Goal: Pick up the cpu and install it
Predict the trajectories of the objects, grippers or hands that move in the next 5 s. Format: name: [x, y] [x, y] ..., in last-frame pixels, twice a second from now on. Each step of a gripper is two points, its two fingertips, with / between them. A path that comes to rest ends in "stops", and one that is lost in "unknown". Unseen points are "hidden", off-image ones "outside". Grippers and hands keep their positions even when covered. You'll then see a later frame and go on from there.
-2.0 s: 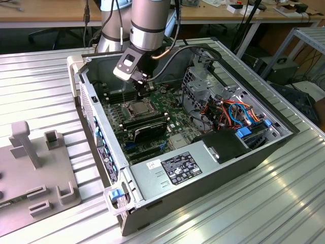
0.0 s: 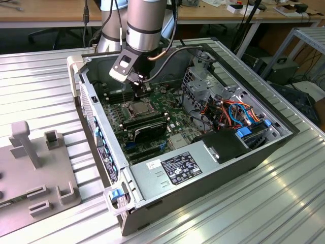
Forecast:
gripper: [137, 99]/[137, 98] [136, 101]/[135, 100] [134, 103]/[134, 103] [133, 104]/[133, 104] [133, 105]/[133, 105] [133, 106]/[133, 106] [133, 107]/[133, 107] stops

